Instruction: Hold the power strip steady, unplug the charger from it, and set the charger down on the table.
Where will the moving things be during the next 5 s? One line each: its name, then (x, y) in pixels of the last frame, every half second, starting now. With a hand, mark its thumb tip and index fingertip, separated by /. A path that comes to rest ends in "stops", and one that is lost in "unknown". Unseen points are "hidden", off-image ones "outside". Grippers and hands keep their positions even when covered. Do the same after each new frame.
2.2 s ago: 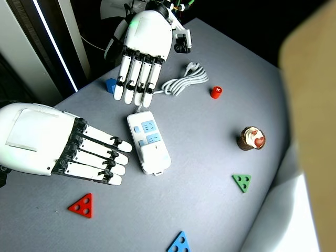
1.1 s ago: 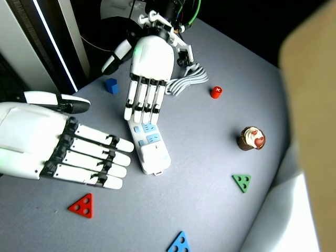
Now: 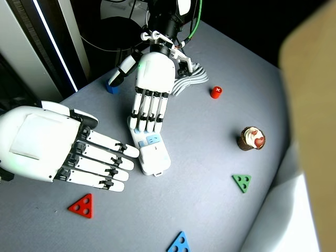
left robot hand: (97, 122)/(138, 154) (108, 132)/(143, 173) (120, 139)/(151, 181) (132, 141)/(160, 180) (136, 137)/(163, 171) (141, 139)/(169, 170) (146, 138)/(173, 169) (149, 140)/(176, 170) (153, 141)/(180, 172) (156, 141)/(183, 173) (158, 140)/(186, 172)

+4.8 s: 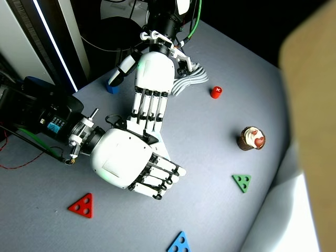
white charger: (154, 156) (154, 156) (153, 156) (153, 156) (151, 157) (132, 173) (101, 199) (93, 201) (103, 196) (116, 191) (128, 184)
red triangle with three holes: (83, 206) (83, 206) (83, 206) (83, 206) (83, 206) hidden hidden hidden hidden hidden (106, 232)
left robot hand: (158, 141)/(185, 173) (159, 140)/(186, 170) (154, 142)/(173, 168) (153, 144)/(168, 167) (152, 143)/(169, 168) (134, 158)/(149, 184) (104, 183)/(117, 210) (95, 183)/(108, 210) (104, 173)/(123, 211) (115, 170)/(140, 226) (125, 172)/(151, 244)
right robot hand: (110, 85)/(132, 128) (110, 85)/(132, 128) (110, 84)/(132, 127) (110, 84)/(132, 127) (110, 84)/(132, 127) (110, 84)/(132, 127) (110, 84)/(133, 127) (110, 84)/(133, 127) (110, 84)/(133, 127) (112, 83)/(136, 126) (115, 82)/(141, 125)

